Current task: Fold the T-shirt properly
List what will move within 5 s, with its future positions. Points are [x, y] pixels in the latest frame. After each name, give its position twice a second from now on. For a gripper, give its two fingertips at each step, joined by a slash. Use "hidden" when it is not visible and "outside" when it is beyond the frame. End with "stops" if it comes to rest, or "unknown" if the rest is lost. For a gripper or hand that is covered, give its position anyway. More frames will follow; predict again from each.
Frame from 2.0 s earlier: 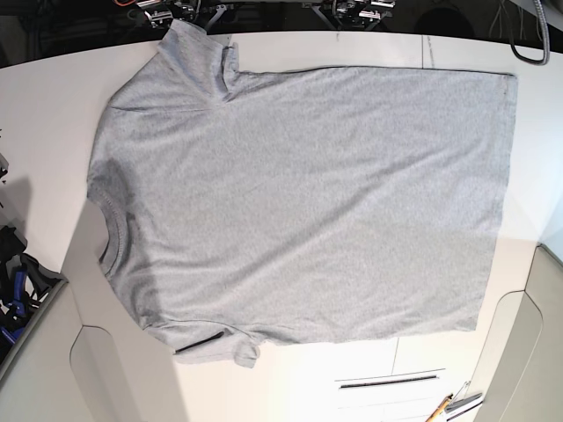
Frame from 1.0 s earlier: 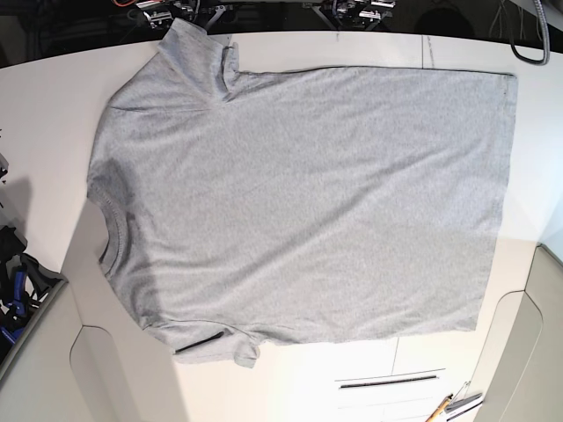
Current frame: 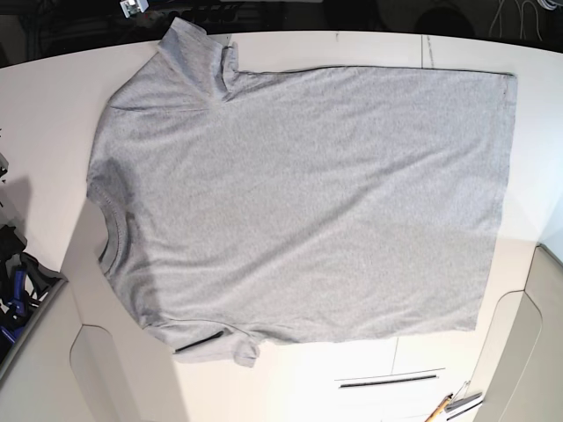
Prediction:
grey T-shirt: [294, 200] [294, 200] [294, 200] [294, 200] [294, 200] [294, 200] [294, 200] [294, 200] [293, 198] [287, 183] [289, 164]
robot's left gripper: outside outside [518, 45]/[508, 44] [520, 58]/[510, 57] [521, 60]/[511, 58] [554, 99]/[538, 99] [548, 103]/[536, 108] [499, 97]/[488, 101] [498, 78]/[487, 80] [497, 84]/[496, 84] [521, 58]/[520, 58]
robot's right gripper: outside [101, 47]/[101, 47] [64, 111]/[53, 105] [86, 117]/[69, 107] [119, 118]/[104, 110] [121, 110]/[120, 109] [121, 110]/[120, 109] [121, 110]/[120, 109] [121, 110]/[120, 109] [124, 106]/[123, 106] [97, 70]/[95, 69]

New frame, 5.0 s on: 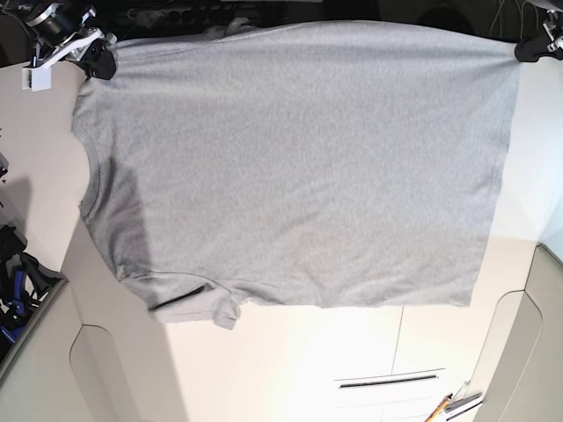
grey T-shirt: [289, 164] [292, 182] [293, 192] [293, 190] [293, 190] [293, 191] [294, 193] [295, 195] [296, 197] stops
robot's left gripper: [521, 58]/[520, 58] [537, 128]/[536, 129] [542, 144]/[541, 145] [526, 158]/[525, 158] outside/[556, 177] outside outside outside outside outside [554, 178]/[552, 179]
robot's right gripper: [97, 70]/[95, 69] [109, 129]/[107, 129] [118, 157]/[116, 157] [120, 151]/[118, 151] [90, 167]/[70, 164] [144, 73]/[125, 72] [211, 48]/[200, 49] [205, 76]/[204, 76] [210, 210]/[209, 210] [219, 256]/[197, 264] [129, 200]/[129, 200]

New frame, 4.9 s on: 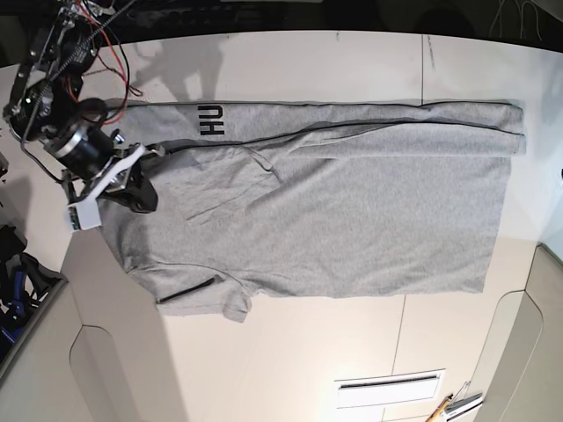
grey T-shirt: [297, 200] [297, 200] [296, 191] [289, 163] [287, 151] [309, 141] [315, 139] stops
robot's left gripper: outside/[560, 183] [494, 156]/[492, 155] [481, 117]/[479, 116] [473, 67]/[472, 67] [477, 63]/[475, 63] [520, 83]/[516, 83] [523, 112]/[510, 107] [526, 128]/[512, 122] [558, 183]/[541, 180] [548, 238]/[534, 246] [512, 237]/[492, 242]
robot's right gripper: [145, 211]/[145, 211] [120, 167]/[120, 167] [107, 123]/[107, 123] [82, 85]/[82, 85] [70, 86]/[70, 86] [56, 95]/[56, 95] [42, 209]/[23, 209] [149, 230]/[131, 232] [160, 212]/[158, 213] stops

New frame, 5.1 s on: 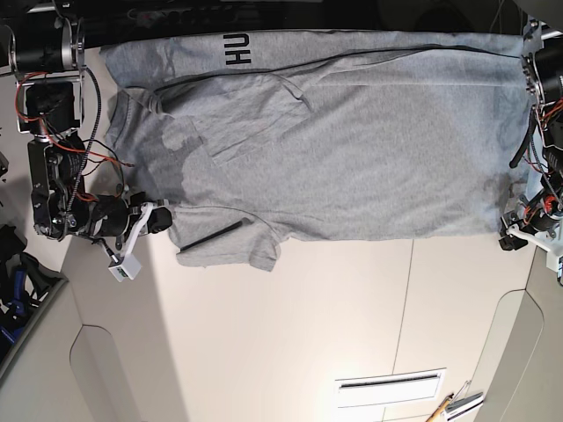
grey T-shirt: [315, 139] [315, 139] [316, 134] [314, 121] [313, 107] [312, 98] [313, 98] [316, 95] [319, 92] stops
robot's left gripper: [508, 239]/[488, 244] [497, 234]/[495, 235] [525, 232]/[523, 232] [539, 172]/[538, 172] [537, 159]/[530, 162] [548, 175]/[541, 178] [546, 175]/[539, 178] [546, 175]/[539, 178] [546, 175]/[539, 178] [550, 151]/[543, 155] [547, 111]/[539, 119]
robot's right gripper: [160, 213]/[158, 213] [161, 213]/[159, 213] [135, 222]/[133, 222] [115, 150]/[113, 151] [126, 121]/[109, 127] [120, 213]/[94, 221] [213, 197]/[198, 202] [220, 184]/[219, 185] [254, 85]/[253, 86] [239, 110]/[212, 127] [181, 125]/[155, 134]

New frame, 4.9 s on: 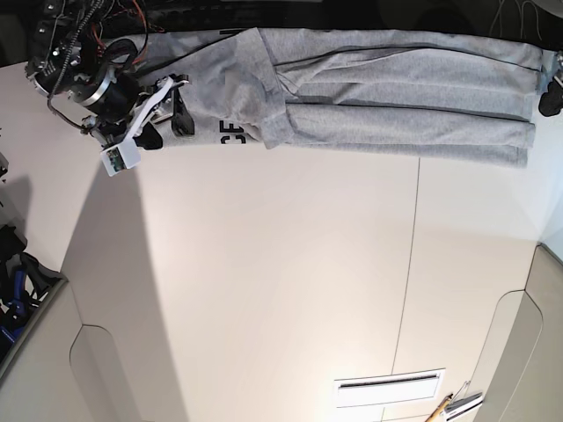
grey T-shirt: [320, 91] [320, 91] [320, 91] [319, 92] [308, 92] [273, 91] [262, 90] stops
robot's left gripper: [551, 111]/[542, 118] [530, 118]/[520, 126] [518, 119]/[509, 126] [508, 122]/[507, 122] [488, 138]/[488, 138] [352, 122]/[351, 121] [319, 113]/[308, 101] [371, 139]/[361, 129] [372, 105]/[371, 104] [276, 62]/[276, 62] [295, 77]/[295, 76]
robot's right gripper: [182, 138]/[154, 148] [183, 117]/[158, 124] [183, 117]/[158, 124] [183, 117]/[158, 124] [180, 135]/[154, 145] [92, 147]/[66, 150] [76, 149]/[50, 152] [76, 149]/[50, 152] [76, 149]/[50, 152] [76, 149]/[50, 152] [101, 108]/[85, 107]

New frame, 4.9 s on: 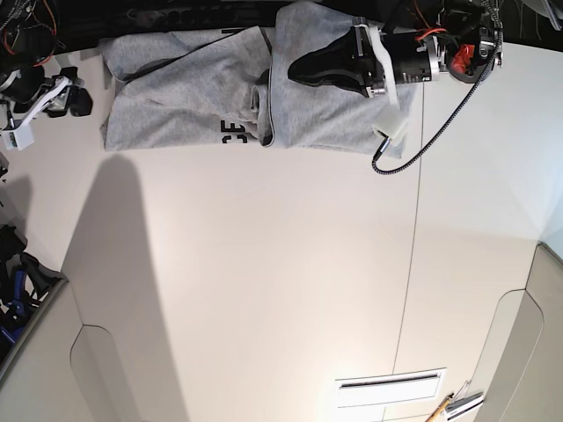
grey T-shirt: [263, 86] [264, 86] [266, 86] [264, 92] [263, 98] [296, 91] [316, 88] [319, 88] stops
robot's left gripper: [292, 75]/[292, 74] [295, 77]/[295, 76] [349, 107]/[342, 99] [430, 95]/[427, 94] [378, 78]/[377, 77] [377, 78]/[377, 77] [377, 78]/[377, 77] [378, 78]/[377, 78] [378, 78]/[377, 78] [387, 82]/[387, 82] [429, 104]/[428, 104]
robot's right gripper: [86, 114]/[66, 114] [118, 99]/[104, 97] [141, 92]/[140, 92] [121, 139]/[119, 138] [133, 144]/[131, 145] [266, 129]/[263, 132] [351, 93]/[349, 96] [360, 108]/[358, 110] [396, 84]/[385, 98] [330, 150]/[330, 151] [244, 165]/[244, 165]

